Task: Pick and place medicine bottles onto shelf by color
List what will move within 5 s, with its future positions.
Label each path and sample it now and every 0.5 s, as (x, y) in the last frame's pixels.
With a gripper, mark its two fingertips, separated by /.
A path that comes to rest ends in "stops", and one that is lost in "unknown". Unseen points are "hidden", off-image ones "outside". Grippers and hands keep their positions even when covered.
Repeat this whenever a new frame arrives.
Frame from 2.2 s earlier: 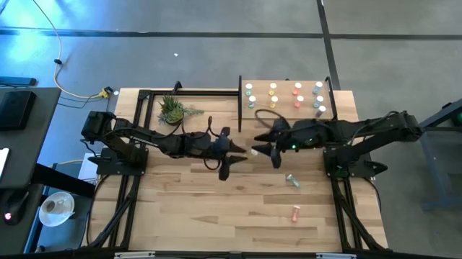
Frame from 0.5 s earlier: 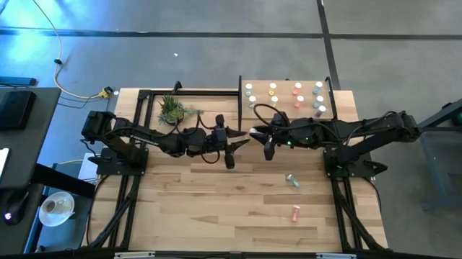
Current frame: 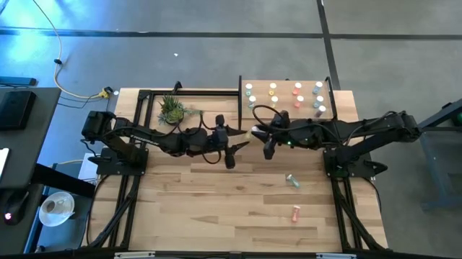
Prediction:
yellow bottle with white cap: (250, 133) hidden (275, 109) hidden hidden hidden hidden hidden hidden (274, 112) (274, 112)
robot's right gripper: (252, 131)/(254, 127) (266, 114)/(270, 110) (278, 109)/(282, 106) (273, 112)/(277, 109) (272, 111)/(276, 107) (272, 111)/(276, 108) (272, 110)/(278, 106) (270, 110)/(275, 105) (273, 107)/(279, 102) (278, 136)/(282, 131) (289, 160)/(293, 155)

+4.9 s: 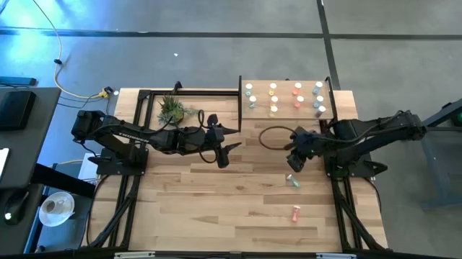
teal bottle with white cap: (292, 181) (292, 181) hidden hidden hidden hidden (262, 182) (251, 179) (240, 171) (237, 165) (237, 165)
robot's left gripper: (239, 132)/(242, 142) (239, 132)/(242, 142) (239, 132)/(242, 142) (239, 133)/(242, 144) (239, 133)/(242, 144) (238, 134)/(241, 145) (229, 151)/(229, 161) (229, 159)/(227, 169) (232, 158)/(230, 168) (234, 156)/(233, 167) (234, 158)/(233, 165)
robot's right gripper: (287, 157)/(291, 152) (295, 169)/(301, 162) (296, 181)/(302, 173) (295, 184)/(301, 176) (296, 189)/(301, 181) (296, 189)/(299, 185) (280, 191)/(282, 188) (253, 186)/(254, 182) (240, 175)/(241, 171) (235, 169)/(236, 165) (235, 169)/(235, 165)

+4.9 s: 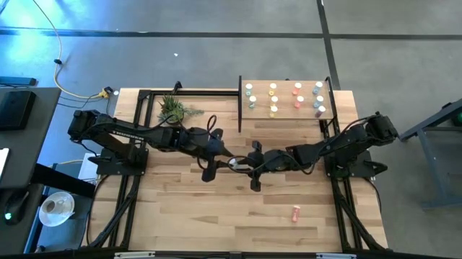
teal bottle with white cap: (237, 165) (236, 161) (237, 153) (240, 126) (244, 105) (248, 110) stops
robot's left gripper: (234, 157)/(233, 165) (234, 159)/(233, 164) (236, 150)/(236, 155) (239, 115)/(240, 121) (244, 100)/(245, 106) (252, 109)/(253, 114) (252, 105)/(253, 110) (252, 98)/(252, 103) (251, 108)/(252, 112) stops
robot's right gripper: (235, 169)/(235, 165) (235, 170)/(235, 164) (246, 155)/(248, 146) (266, 137)/(269, 128) (268, 140)/(271, 131) stops

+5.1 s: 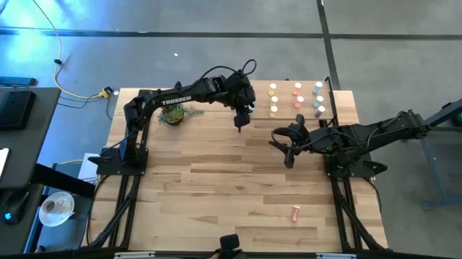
robot's left gripper: (250, 106)/(251, 112) (251, 104)/(253, 112) (251, 100)/(252, 109) (245, 102)/(246, 111) (243, 125)/(243, 134) (246, 136)/(245, 145) (246, 136)/(245, 145) (244, 137)/(243, 146) (243, 137)/(242, 146) (238, 141)/(237, 150) (234, 154)/(233, 163)
robot's right gripper: (269, 141)/(272, 132) (269, 141)/(272, 132) (269, 141)/(272, 132) (274, 156)/(277, 149) (283, 179)/(288, 174) (292, 197)/(299, 193) (293, 209)/(301, 205) (295, 213)/(303, 211) (296, 212)/(301, 210) (289, 206)/(292, 204) (281, 197)/(284, 195)

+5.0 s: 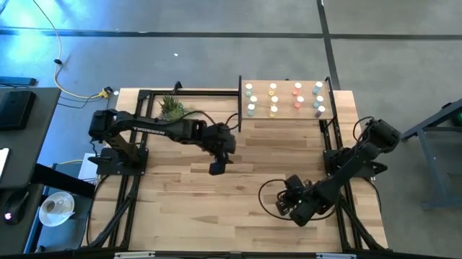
pink bottle with white cap: hidden (284, 168) (291, 144) (297, 124) (296, 125) (288, 138) (277, 150) (269, 158) stops
robot's left gripper: (234, 154)/(233, 163) (229, 155)/(228, 164) (233, 155)/(232, 164) (233, 156)/(232, 165) (237, 151)/(235, 161) (250, 149)/(249, 159) (263, 154)/(262, 163) (271, 157)/(269, 168) stops
robot's right gripper: (281, 197)/(284, 195) (282, 170)/(284, 167) (289, 141)/(292, 139) (294, 122)/(298, 120) (294, 121)/(298, 119) (286, 136)/(290, 134) (273, 150)/(276, 146) (266, 158)/(269, 154) stops

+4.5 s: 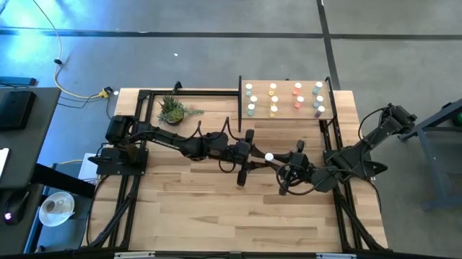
robot's left gripper: (272, 160)/(271, 165) (272, 160)/(271, 165) (271, 160)/(271, 165) (270, 152)/(270, 157) (266, 152)/(266, 156) stops
robot's right gripper: (266, 160)/(268, 155) (265, 161)/(267, 156) (264, 161)/(268, 153) (267, 158)/(272, 148) (272, 142)/(277, 132) (262, 154)/(266, 145) (261, 155)/(265, 147) stops

